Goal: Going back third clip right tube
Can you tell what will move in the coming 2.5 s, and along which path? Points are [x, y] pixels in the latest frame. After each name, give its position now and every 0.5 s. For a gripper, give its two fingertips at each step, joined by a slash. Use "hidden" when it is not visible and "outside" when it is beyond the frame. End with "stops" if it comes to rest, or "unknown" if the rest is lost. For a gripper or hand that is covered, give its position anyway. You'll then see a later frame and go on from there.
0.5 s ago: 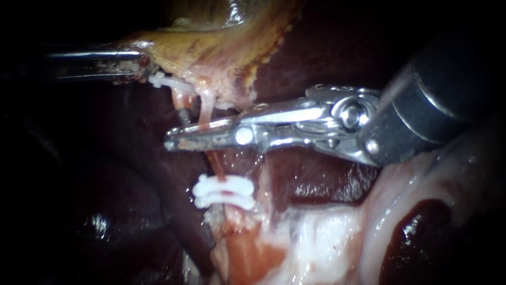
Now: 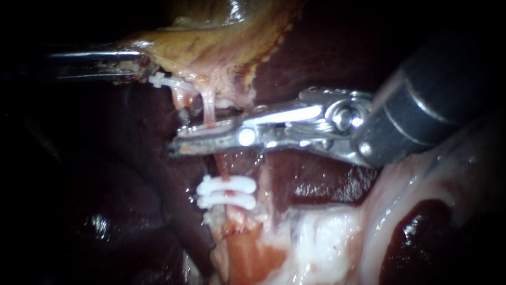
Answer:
white plastic clip: [202, 133] [216, 123] [218, 125] [217, 125] [229, 129] [243, 132]
yellow gallbladder: [222, 41] [223, 41] [223, 41] [223, 41] [234, 44] [244, 46]
left gripper: [154, 58]/[151, 77] [156, 58]/[153, 78] [156, 59]/[153, 78] [157, 59]/[153, 79] [173, 72]/[169, 91] [195, 89]/[191, 105]
right gripper: [174, 140]/[170, 151] [191, 121]/[193, 153] [255, 120]/[248, 169] [315, 126]/[318, 180] [322, 125]/[325, 182] [323, 127]/[327, 184]

